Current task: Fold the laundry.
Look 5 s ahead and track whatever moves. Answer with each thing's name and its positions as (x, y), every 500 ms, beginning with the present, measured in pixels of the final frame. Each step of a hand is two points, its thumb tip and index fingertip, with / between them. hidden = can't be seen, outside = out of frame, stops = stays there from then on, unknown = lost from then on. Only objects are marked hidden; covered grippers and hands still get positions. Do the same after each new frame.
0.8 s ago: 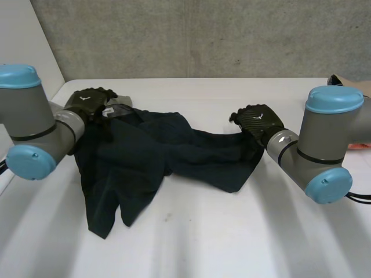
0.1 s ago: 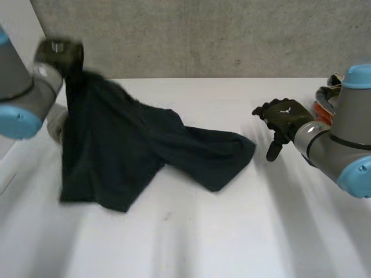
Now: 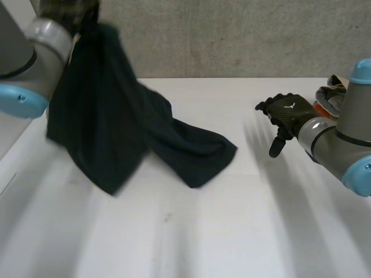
black shorts: (125, 120) (213, 166) (213, 166) (213, 166) (232, 49) (221, 95) (210, 141) (206, 172) (212, 182) (219, 192) (221, 149)
left black-gloved robot hand: (88, 38)/(95, 27) (234, 185)/(271, 130) (173, 134)/(204, 86) (177, 132)/(192, 112) outside outside outside (144, 189)/(152, 163) (144, 206)/(152, 184) (145, 224)/(152, 204) (130, 131)/(136, 111)
right black-gloved robot hand: (272, 155)/(256, 108) (300, 140)/(289, 92) (281, 199)/(261, 148) (268, 183)/(261, 153) outside outside outside (273, 192)/(260, 175) (280, 208)/(268, 191) (287, 225)/(277, 208) (297, 131)/(286, 114)

